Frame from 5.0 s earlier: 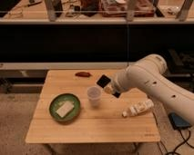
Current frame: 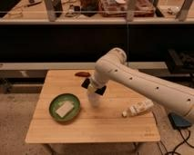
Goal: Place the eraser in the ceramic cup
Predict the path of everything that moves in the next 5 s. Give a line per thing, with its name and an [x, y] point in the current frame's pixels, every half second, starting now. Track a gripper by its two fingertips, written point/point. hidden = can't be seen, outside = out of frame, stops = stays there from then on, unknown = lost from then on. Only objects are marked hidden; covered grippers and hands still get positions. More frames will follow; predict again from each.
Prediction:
black rectangular eraser: [94, 87] [93, 87] [92, 88] [91, 89] [90, 90] [89, 91] [89, 90] [88, 89] [89, 87] [91, 87] [94, 87]
robot's right gripper: [96, 84]/[92, 91] [95, 84]/[91, 91] [94, 85]/[90, 91] [93, 87]/[89, 93] [92, 87]/[88, 93] [91, 86]/[87, 92] [89, 89]/[85, 95] [88, 90]/[85, 93] [89, 85]/[88, 86] [92, 87]/[91, 88] [94, 87]/[93, 88]

